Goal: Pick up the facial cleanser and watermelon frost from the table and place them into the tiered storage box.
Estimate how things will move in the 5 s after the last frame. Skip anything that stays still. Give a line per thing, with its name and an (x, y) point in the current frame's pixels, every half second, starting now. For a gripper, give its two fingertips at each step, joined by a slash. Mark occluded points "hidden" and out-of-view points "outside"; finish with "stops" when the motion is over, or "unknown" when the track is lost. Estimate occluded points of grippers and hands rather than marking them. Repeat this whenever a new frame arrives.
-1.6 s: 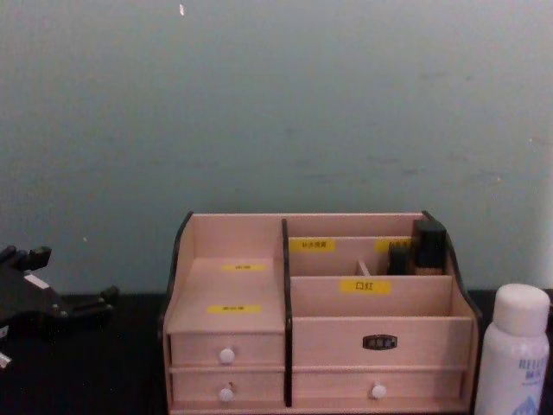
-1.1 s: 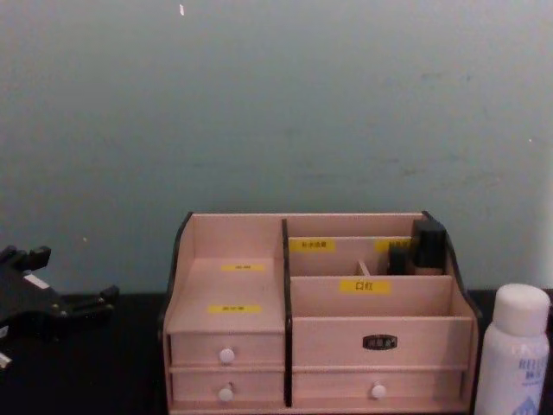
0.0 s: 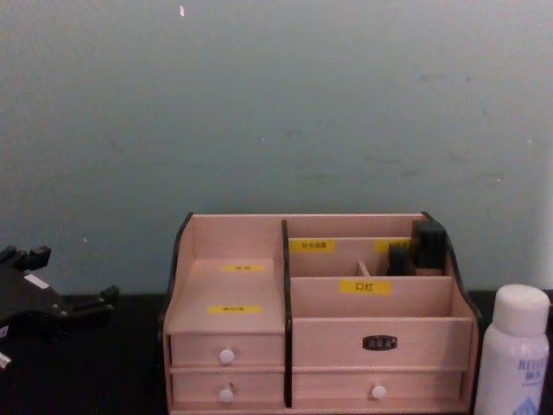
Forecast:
white spray bottle: (512, 380) (512, 380) (512, 380) (512, 380) (512, 380) (512, 380) (512, 380) (512, 380) (512, 380) (512, 380) (513, 368)
robot's right gripper: (538, 299)/outside (538, 299)/outside (536, 302)/outside outside outside outside (538, 393)/outside (506, 372)/outside (489, 372)/(539, 333) (482, 374)/(533, 337) (487, 368)/(527, 338)

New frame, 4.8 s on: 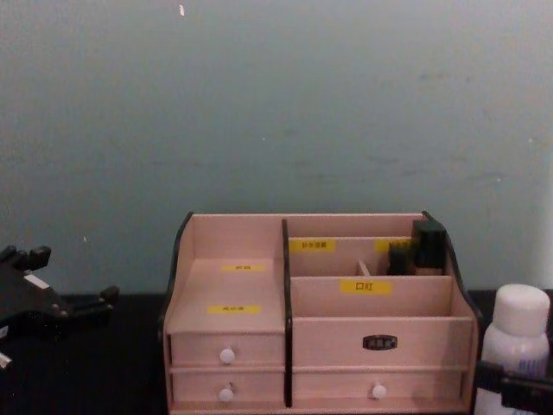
white spray bottle: (512, 380) (515, 350) (517, 319) (510, 278) (463, 203) (410, 165) (377, 178) (350, 191) (346, 210) (342, 228) (343, 239)
robot's right gripper: (484, 371)/(531, 337) (492, 364)/(522, 342) (502, 340)/(531, 318) (502, 249)/(533, 233) (447, 181)/(478, 169) (389, 139)/(420, 132) (355, 160)/(385, 154) (331, 173)/(361, 165) (324, 189)/(353, 179) (327, 211)/(357, 201) (330, 223)/(359, 213)

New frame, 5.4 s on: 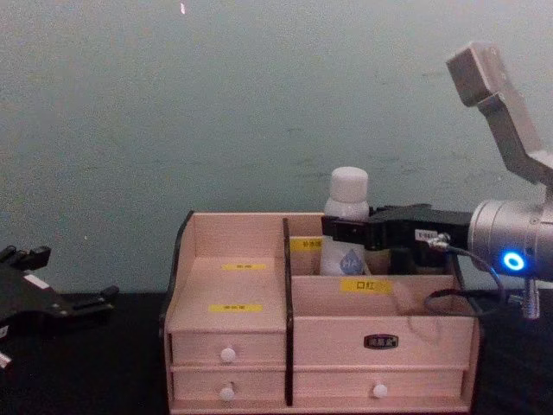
white spray bottle: (344, 242) (340, 247) (336, 251) stops
robot's right gripper: (330, 224)/(359, 214) (321, 228)/(369, 211) (321, 228)/(370, 211) (359, 226)/(408, 207) (409, 291)/(446, 255) (459, 413)/(478, 350) outside/(493, 402) outside/(491, 411) outside outside outside

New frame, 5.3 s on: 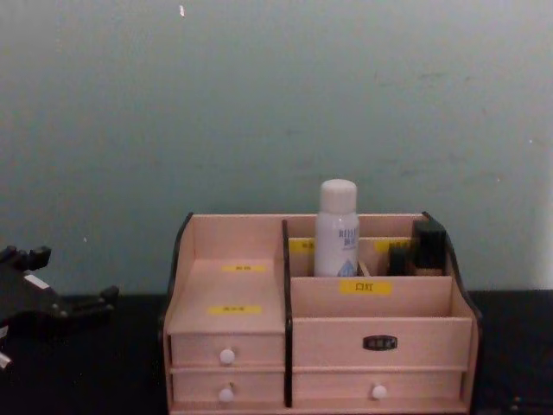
frosted jar with blue lid: hidden hidden hidden hidden (459, 413) (413, 367) (344, 297) (283, 244) (238, 230) (226, 244) (223, 265)
robot's right gripper: outside outside outside outside outside/(475, 399) (405, 361)/(422, 317) (334, 286)/(357, 251) (267, 222)/(296, 197) (217, 211)/(250, 189) (208, 238)/(242, 217) (207, 254)/(240, 233)

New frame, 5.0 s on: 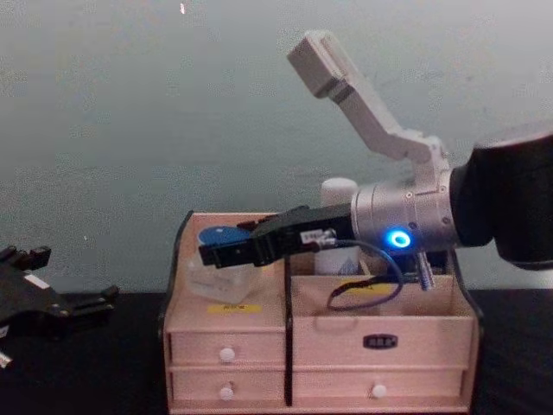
robot's right gripper: (207, 254)/(240, 233) (209, 258)/(242, 237) (203, 262)/(248, 233) (203, 260)/(249, 231) (224, 205)/(272, 181) (319, 176)/(370, 155) (450, 182)/(510, 166) (492, 210)/outside (496, 256)/outside (495, 262)/outside (494, 261)/outside

